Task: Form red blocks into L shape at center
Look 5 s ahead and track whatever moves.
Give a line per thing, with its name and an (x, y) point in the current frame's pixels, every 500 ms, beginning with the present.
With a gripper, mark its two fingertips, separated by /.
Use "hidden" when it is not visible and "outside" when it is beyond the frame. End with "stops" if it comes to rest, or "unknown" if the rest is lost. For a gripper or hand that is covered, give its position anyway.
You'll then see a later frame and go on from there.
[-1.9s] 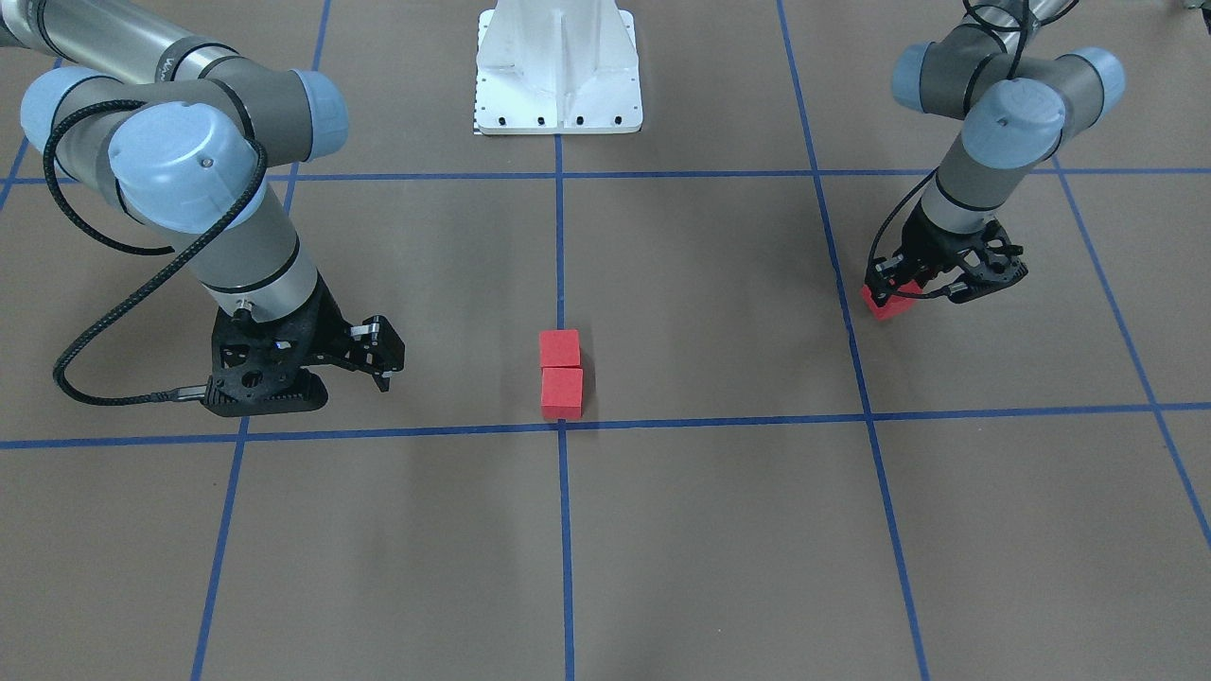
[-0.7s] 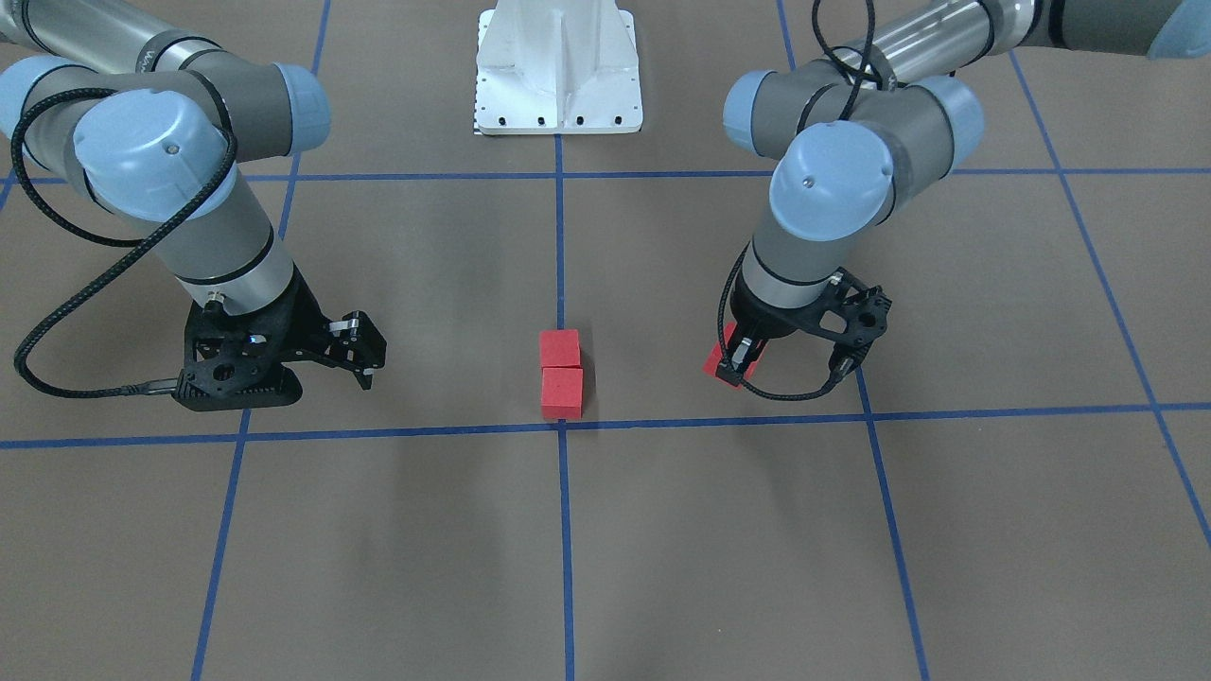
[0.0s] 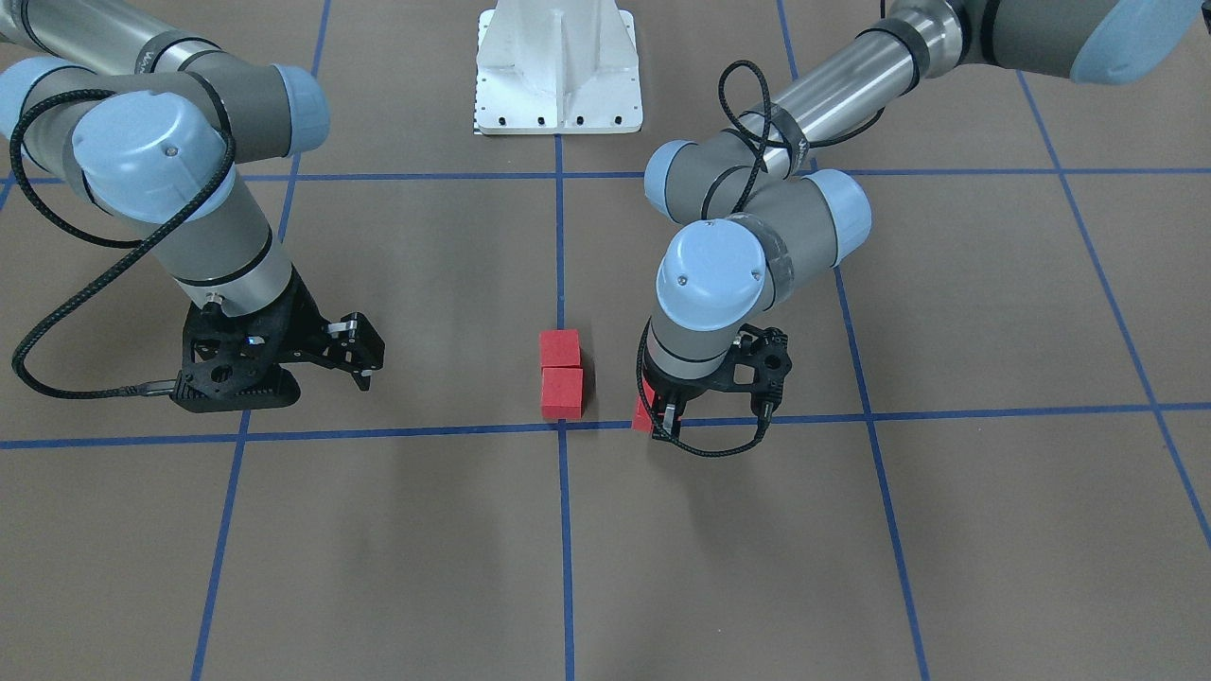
red block: (653, 409) (633, 416) (618, 415) (610, 401) (605, 393) stops
robot's left gripper: (668, 390)/(661, 427) (638, 404)/(636, 443) (622, 387)/(620, 425) (614, 376)/(610, 412) stops

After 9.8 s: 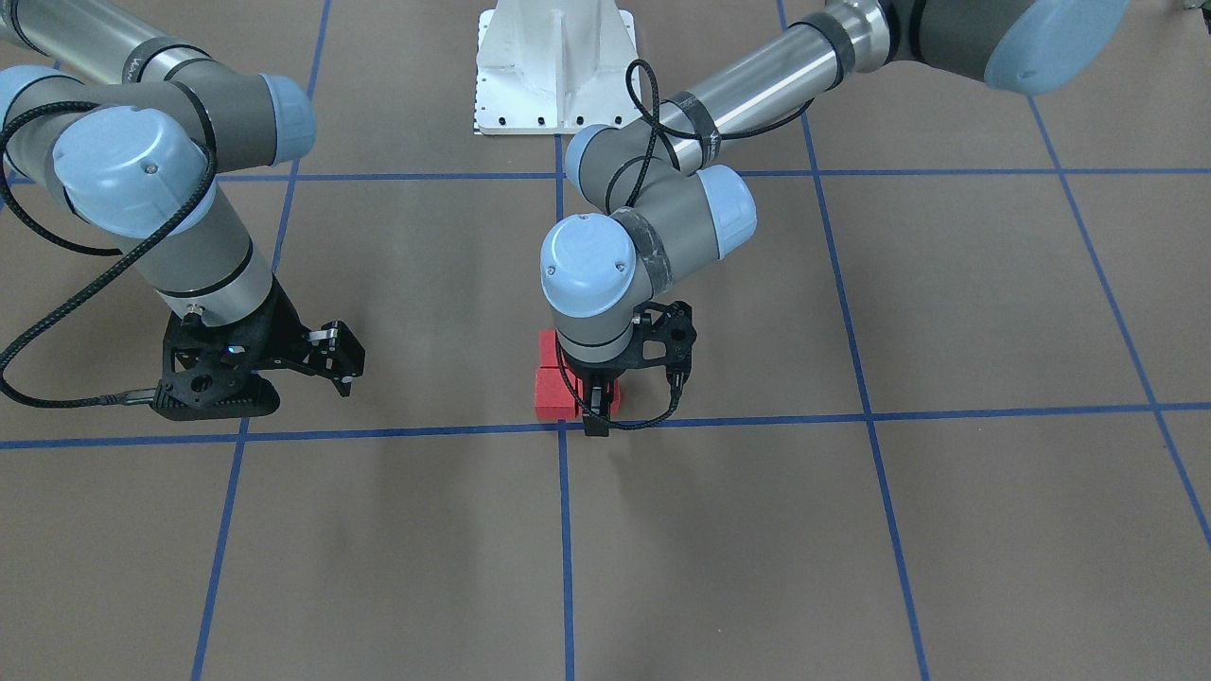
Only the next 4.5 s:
robot's left gripper: (604, 357)/(600, 422) (611, 358)/(605, 424) (660, 301)/(632, 365) (819, 265)/(769, 312) (1004, 276)/(935, 305) (1203, 269)/(1125, 277) outside outside outside outside
robot's right gripper: (343, 391)/(257, 396) (341, 392)/(255, 397) (321, 399)/(231, 404) (273, 424)/(182, 429) (153, 423)/(61, 430) outside outside outside outside outside

